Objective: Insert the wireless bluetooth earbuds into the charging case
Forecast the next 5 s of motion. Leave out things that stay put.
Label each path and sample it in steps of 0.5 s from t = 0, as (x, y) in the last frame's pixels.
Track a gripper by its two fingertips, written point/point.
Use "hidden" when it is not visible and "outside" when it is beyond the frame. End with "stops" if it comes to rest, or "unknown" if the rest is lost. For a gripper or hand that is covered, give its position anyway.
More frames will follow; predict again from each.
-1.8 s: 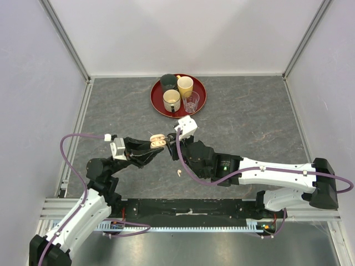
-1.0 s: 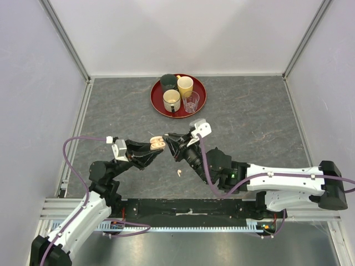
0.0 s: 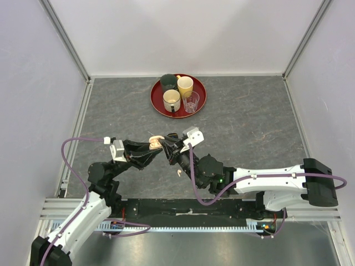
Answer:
cream charging case: (156, 142) (156, 142) (156, 143) (155, 143) (154, 142) (154, 141) (153, 141) (150, 143) (146, 146) stops
cream earbud: (162, 138) (161, 138) (160, 139) (159, 142) (158, 143) (157, 143) (156, 143) (154, 145) (150, 147) stops
robot's left gripper: (160, 143)/(162, 148) (160, 143)/(161, 148) (159, 143)/(161, 147) (159, 143)/(160, 148) (158, 143)/(160, 147) (157, 142)/(159, 146) (157, 142)/(159, 146) (154, 143)/(156, 147) (149, 145)/(152, 150) stops
robot's right gripper: (161, 138)/(163, 137) (160, 138)/(162, 137) (161, 138)/(163, 137) (160, 142)/(162, 141) (154, 145)/(162, 139) (173, 132)/(191, 123) (188, 131)/(205, 130) (186, 152)/(205, 153) (186, 155)/(203, 157) (178, 166)/(190, 167) (177, 170)/(186, 171)

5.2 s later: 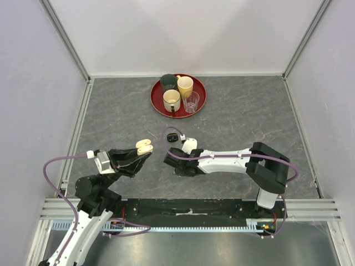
cream earbud: (179, 173) (179, 173) (179, 173) (179, 173) (179, 173) hidden (183, 146) (175, 143) (164, 140) (154, 139) (148, 141)
robot's right gripper: (177, 170)/(186, 171) (177, 170)/(183, 170) (177, 169)/(182, 170) (178, 169)/(182, 170) (178, 170)/(181, 170) (178, 169)/(181, 169) (183, 148)/(185, 148) (180, 134)/(182, 133) (162, 141)/(164, 140) (154, 138)/(156, 136) (148, 141)/(150, 139)

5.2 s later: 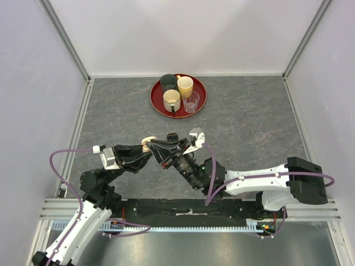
robot's right gripper: (148, 142)/(149, 140) (147, 142)/(149, 140) (147, 141)/(149, 140) (146, 141)/(148, 139) (145, 140)/(147, 139) (144, 141)/(147, 140) (145, 142)/(147, 141) (144, 143)/(148, 141) (143, 144)/(149, 140) (142, 146)/(152, 138) (155, 133)/(175, 125)

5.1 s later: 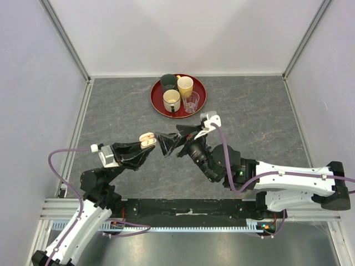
cream charging case: (148, 140) (160, 144) (161, 146) (160, 146) (162, 138) (171, 144) (179, 151) stops
cream earbud: (152, 141) (164, 146) (165, 149) hidden hidden hidden hidden hidden hidden hidden hidden
cream earbud: (145, 144) (156, 146) (158, 149) hidden hidden hidden hidden hidden hidden hidden hidden
robot's left gripper: (151, 140)/(154, 144) (163, 144)/(164, 149) (165, 147)/(166, 153) (164, 145)/(165, 151) (164, 139)/(165, 143) (172, 143)/(175, 143) (180, 155)/(183, 153) (184, 153)/(187, 151) (184, 154)/(187, 150) (177, 154)/(185, 148) (155, 146)/(168, 142)
robot's right gripper: (156, 132)/(176, 124) (165, 125)/(184, 122) (160, 131)/(177, 127) (161, 134)/(178, 131) (174, 132)/(192, 132) (202, 126)/(220, 131) (203, 128)/(221, 132) (203, 128)/(222, 132) (203, 129)/(221, 132) (202, 129)/(221, 133) (215, 125)/(236, 128)

